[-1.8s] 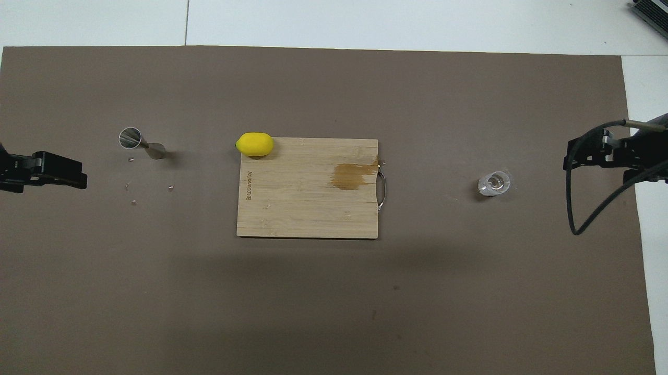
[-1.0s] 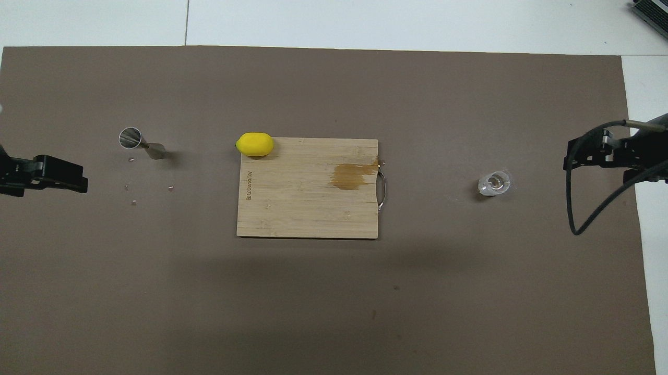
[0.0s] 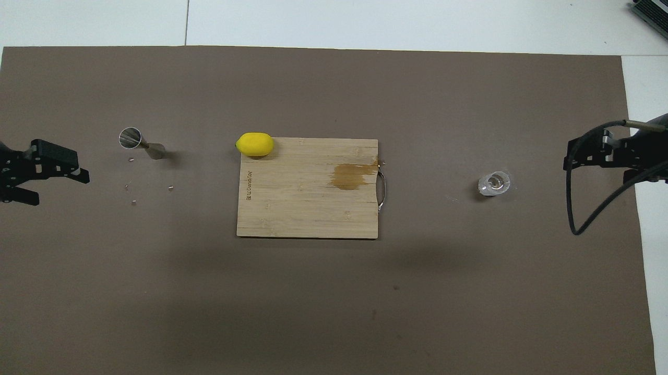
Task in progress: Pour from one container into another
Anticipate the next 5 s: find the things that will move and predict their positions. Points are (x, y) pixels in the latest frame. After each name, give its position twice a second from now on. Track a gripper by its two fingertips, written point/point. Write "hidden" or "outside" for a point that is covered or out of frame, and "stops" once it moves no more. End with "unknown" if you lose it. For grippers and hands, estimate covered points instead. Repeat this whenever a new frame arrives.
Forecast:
robot's left gripper: (83, 178)/(34, 198) (74, 129)/(53, 173) (82, 114)/(82, 158) (92, 114)/(104, 151) (109, 122)/(121, 158) (124, 127)/(135, 162) (128, 132)/(139, 165) (131, 135)/(140, 164) stops
robot's right gripper: (625, 177)/(569, 164) (625, 177)/(569, 164) (625, 177)/(569, 164) (625, 177)/(569, 164) (625, 177)/(569, 164) (626, 178)/(570, 165) (621, 176)/(565, 160) (616, 179)/(565, 158) (613, 187)/(566, 155) (595, 194)/(557, 155) (594, 181)/(563, 149)

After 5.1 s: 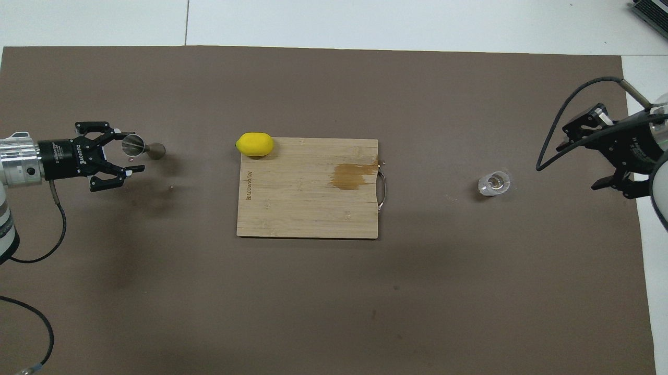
metal jigger: (143, 148) (144, 150) (151, 147) (174, 140) (296, 129) (340, 152) (344, 155) (353, 162) stops
robot's left gripper: (133, 136)/(142, 166) (137, 140)/(142, 159) (144, 137)/(149, 157) (202, 125)/(206, 147) (301, 116)/(311, 136) (343, 143)/(356, 160) (338, 144)/(351, 160) (350, 153)/(364, 169) (350, 152)/(367, 171) (349, 143)/(375, 175) (329, 127)/(345, 167)
robot's right gripper: (596, 184)/(562, 146) (586, 191)/(561, 143) (570, 201)/(553, 154) (554, 213)/(542, 167) (548, 207)/(539, 166) (549, 205)/(540, 166) (531, 204)/(522, 168) (517, 199)/(509, 164) (512, 201)/(505, 167) (503, 204)/(496, 169) (500, 202)/(494, 168)

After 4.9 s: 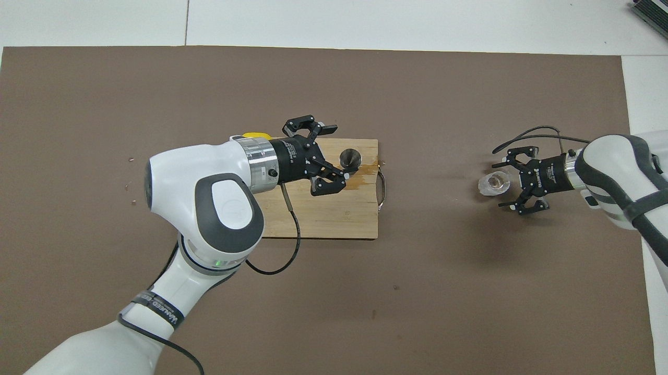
clear shot glass: (494, 184) (494, 184) (494, 184) (494, 186) (483, 176) (459, 160) (439, 153) (402, 148) (381, 147) (374, 150) (368, 155)
robot's left gripper: (336, 128)/(356, 166) (291, 123)/(292, 168) (247, 100)/(228, 141) (190, 98)/(159, 125) (125, 122)/(82, 131) (77, 160)/(24, 159) (75, 188)/(18, 185) (70, 188)/(11, 184) (80, 191)/(22, 186) stops
robot's right gripper: (501, 202)/(494, 167) (499, 204)/(493, 169) (496, 203)/(491, 170) (492, 196)/(489, 177) (487, 186)/(485, 166) (455, 170)/(454, 150) (420, 163)/(419, 142) (392, 161)/(391, 139) (386, 159)/(384, 138) (383, 165)/(379, 145) (383, 167)/(378, 146)

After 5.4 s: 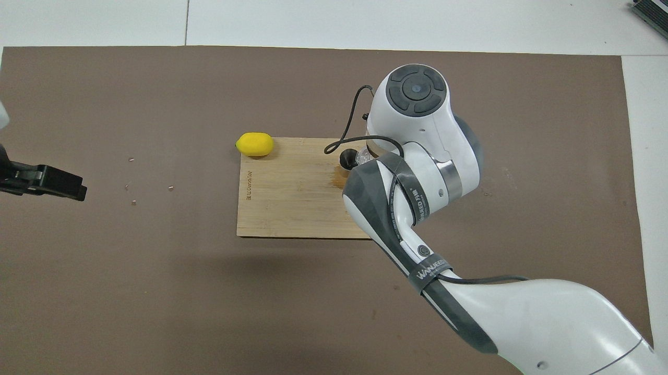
clear shot glass: (365, 156) (364, 157) (362, 159) (363, 159) (362, 159) (361, 157) (362, 152) (367, 145) (376, 140) (403, 141) (440, 154)
robot's right gripper: (383, 167)/(377, 147) (385, 164)/(377, 144) (383, 164)/(375, 145) (385, 162)/(377, 143) (383, 161)/(374, 141) (381, 161)/(373, 140) (380, 159)/(373, 139) (383, 157)/(377, 136) (382, 154)/(377, 133) (406, 152)/(400, 132) (443, 169)/(440, 149)

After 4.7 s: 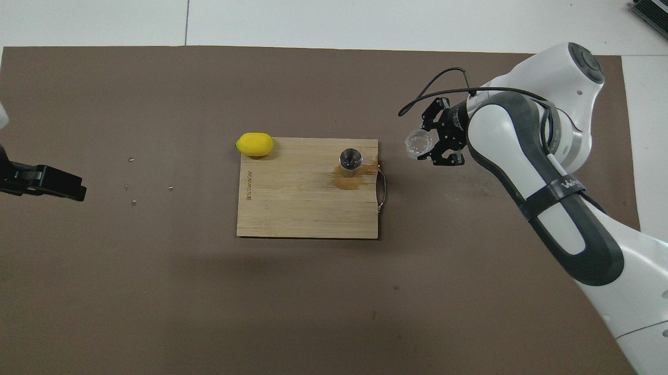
clear shot glass: (420, 144) (452, 161) (483, 174) (488, 182) (491, 187) stops
robot's right gripper: (419, 155)/(414, 135) (456, 174)/(455, 156) (480, 185)/(480, 167) (487, 194)/(487, 176) (496, 210)/(495, 176) (523, 215)/(508, 183) (548, 208)/(516, 193) (543, 194)/(506, 186) (553, 178)/(509, 170) (591, 161)/(537, 150) (608, 185)/(551, 173)

